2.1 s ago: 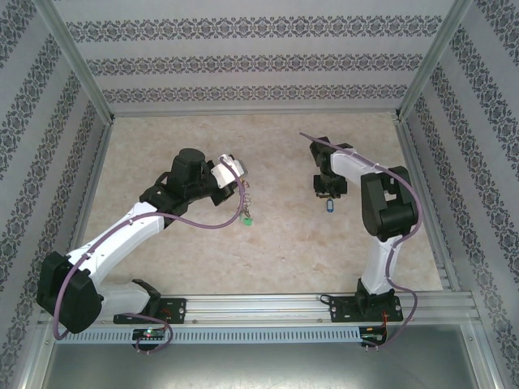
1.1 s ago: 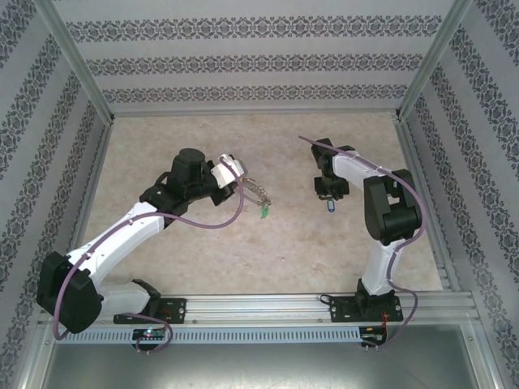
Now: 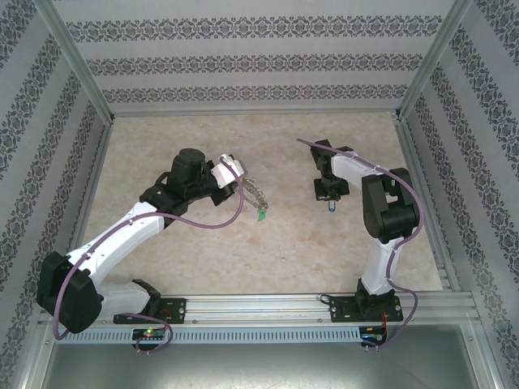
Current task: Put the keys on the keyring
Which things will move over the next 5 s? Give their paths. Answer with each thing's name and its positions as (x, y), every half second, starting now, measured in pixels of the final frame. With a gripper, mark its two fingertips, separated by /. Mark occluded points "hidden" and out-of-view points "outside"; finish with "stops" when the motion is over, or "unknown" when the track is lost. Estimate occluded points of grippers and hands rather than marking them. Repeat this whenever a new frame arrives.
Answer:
large metal keyring with tags: (252, 192) (250, 198) (251, 199) (256, 195) (256, 193) (256, 191) (258, 189) (260, 188) (262, 190) (262, 195) (262, 200)
key with blue tag: (332, 204) (304, 201) (286, 200) (276, 198) (267, 186) (265, 183) (264, 179) (264, 179) (266, 182) (270, 184) (269, 190)
robot's left gripper: (241, 176)/(241, 177) (242, 181)/(242, 181) (249, 182)/(249, 182) (255, 179)/(255, 180) (257, 175)/(257, 176) (257, 175)/(257, 175) (257, 173)/(258, 174) (258, 171)/(259, 171) (261, 170)/(261, 171) (264, 177)/(264, 178) (267, 181)/(267, 182)
robot's right gripper: (332, 199)/(332, 199) (311, 196)/(311, 196) (286, 197)/(286, 197) (277, 192)/(277, 192) (265, 181)/(265, 181) (262, 179)/(262, 179) (265, 174)/(266, 174) (265, 176)/(265, 176) (273, 176)/(276, 170) (278, 183)/(280, 173) (271, 189)/(272, 178)

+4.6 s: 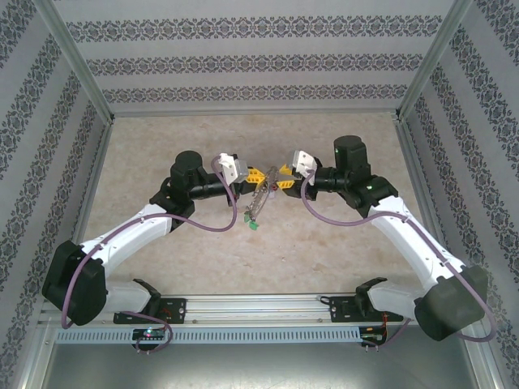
large metal keyring with tags: (262, 195) (262, 201) (269, 203) (267, 203) (268, 206) (274, 197) (270, 202) (267, 202) (264, 203) (265, 205) (268, 208)
key with blue tag: (270, 184) (269, 191) (268, 193) (268, 193) (272, 195) (276, 193) (268, 199) hidden hidden hidden hidden
robot's left gripper: (264, 178)/(264, 178) (267, 181)/(267, 182) (267, 184)/(267, 185) (267, 187)/(267, 187) (261, 167)/(265, 180) (254, 177)/(258, 190) (263, 195)/(266, 212) (260, 192)/(263, 203) (261, 196)/(262, 197) (260, 200)/(260, 201) (262, 197)/(264, 207)
robot's right gripper: (278, 183)/(280, 173) (271, 189)/(272, 179) (271, 191)/(271, 184) (270, 189)/(270, 189) (274, 187)/(275, 187) (281, 185)/(281, 185) (274, 192)/(274, 192) (268, 194)/(268, 194) (265, 194)/(265, 194) (268, 197)/(268, 197) (269, 198)/(269, 198)

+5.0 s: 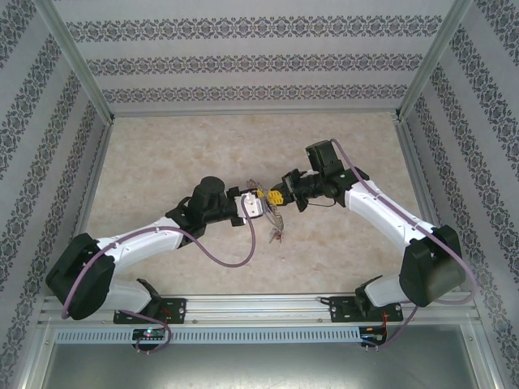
large metal keyring with tags: (268, 208) (267, 207) (263, 207) (263, 207) (264, 215) (263, 217) (262, 212) (261, 207) (261, 200) (258, 198) (256, 197)
robot's left gripper: (263, 197)/(265, 206) (265, 194)/(267, 201) (264, 196)/(264, 197) (262, 197)/(263, 198) (263, 203)/(263, 203) (262, 208)/(262, 208) (262, 207)/(262, 207) (257, 197)/(258, 201) (256, 194)/(257, 198) (245, 184)/(249, 194) (249, 179)/(253, 190)
robot's right gripper: (269, 198)/(269, 198) (267, 196)/(267, 197) (264, 196)/(264, 196) (268, 192)/(271, 200) (273, 208)/(277, 201) (270, 211)/(270, 202) (264, 208)/(264, 208) (263, 198)/(263, 198) (262, 183)/(262, 183) (261, 184)/(262, 184) (259, 188)/(259, 188)

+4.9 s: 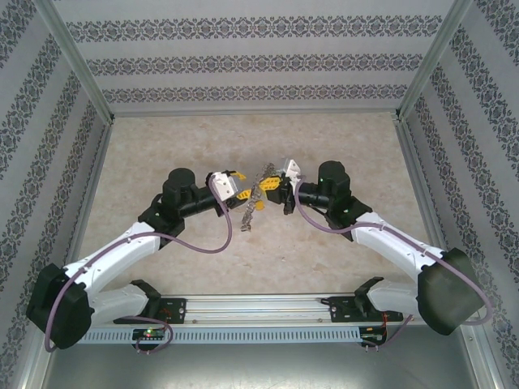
large metal keyring with tags: (255, 197) (256, 200) (256, 203) (257, 203) (256, 205) (255, 207) (255, 207) (257, 200) (255, 184) (255, 194) (250, 194)
robot's left gripper: (246, 179)/(251, 190) (253, 186)/(253, 187) (254, 187)/(255, 192) (254, 194)/(254, 194) (255, 198)/(255, 199) (254, 200)/(254, 201) (251, 192)/(252, 197) (253, 187)/(254, 192) (253, 186)/(255, 192) (237, 175)/(241, 186) (244, 174)/(248, 183)
robot's right gripper: (260, 187)/(260, 186) (258, 190)/(258, 190) (257, 191)/(257, 191) (258, 199)/(259, 193) (258, 204)/(258, 197) (256, 201)/(256, 201) (257, 193)/(257, 193) (258, 184)/(258, 184) (257, 173)/(257, 173) (253, 174)/(254, 174) (249, 175)/(249, 175)

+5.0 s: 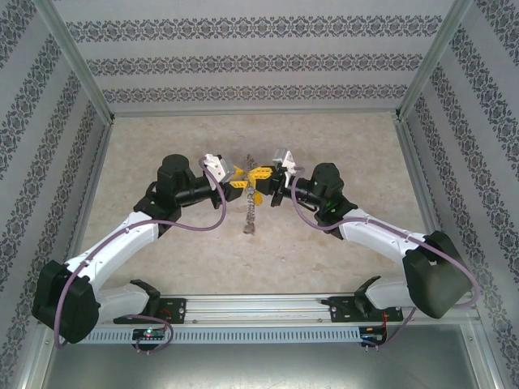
large metal keyring with tags: (250, 194) (251, 199) (246, 206) (238, 213) (242, 212) (248, 216) (251, 215) (250, 207) (248, 199) (247, 189) (248, 187)
key with blue tag: (246, 184) (244, 192) (242, 200) (240, 206) (241, 208) (241, 209) (242, 209) (243, 201) (244, 194) (243, 186) (243, 183)
robot's left gripper: (244, 174)/(248, 183) (245, 181)/(245, 182) (245, 189)/(245, 190) (243, 200)/(243, 200) (243, 202)/(243, 202) (244, 203)/(244, 204) (244, 204)/(244, 205) (244, 198)/(244, 198) (244, 188)/(245, 190) (244, 190)/(245, 198) (240, 188)/(242, 196)
robot's right gripper: (249, 175)/(249, 175) (247, 179)/(247, 178) (252, 197)/(252, 189) (252, 206)/(251, 198) (250, 207)/(249, 197) (251, 205)/(250, 194) (247, 204)/(247, 203) (247, 195)/(247, 195) (247, 184)/(247, 184) (247, 176)/(247, 176) (246, 172)/(246, 171)

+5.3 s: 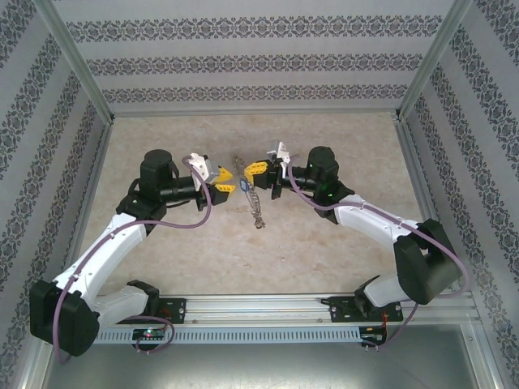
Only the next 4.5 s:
large metal keyring with tags: (249, 190) (238, 199) (236, 204) (240, 206) (244, 210) (242, 216) (246, 216) (249, 215) (247, 211) (244, 206)
key with blue tag: (244, 185) (238, 190) (236, 196) (238, 202) (239, 207) (238, 211) (240, 212) (242, 211) (243, 207) (241, 201)
robot's left gripper: (232, 177)/(236, 188) (237, 181)/(237, 181) (236, 187)/(236, 187) (234, 192)/(234, 193) (237, 198)/(237, 199) (238, 203)/(238, 203) (239, 204)/(239, 205) (236, 194)/(236, 198) (213, 179)/(220, 189) (202, 187)/(213, 191)
robot's right gripper: (245, 172)/(245, 172) (238, 179)/(238, 179) (238, 185)/(238, 185) (244, 198)/(243, 187) (244, 207)/(243, 196) (245, 210)/(243, 201) (242, 206)/(241, 205) (243, 204)/(243, 204) (252, 193)/(252, 193) (243, 194)/(243, 194)

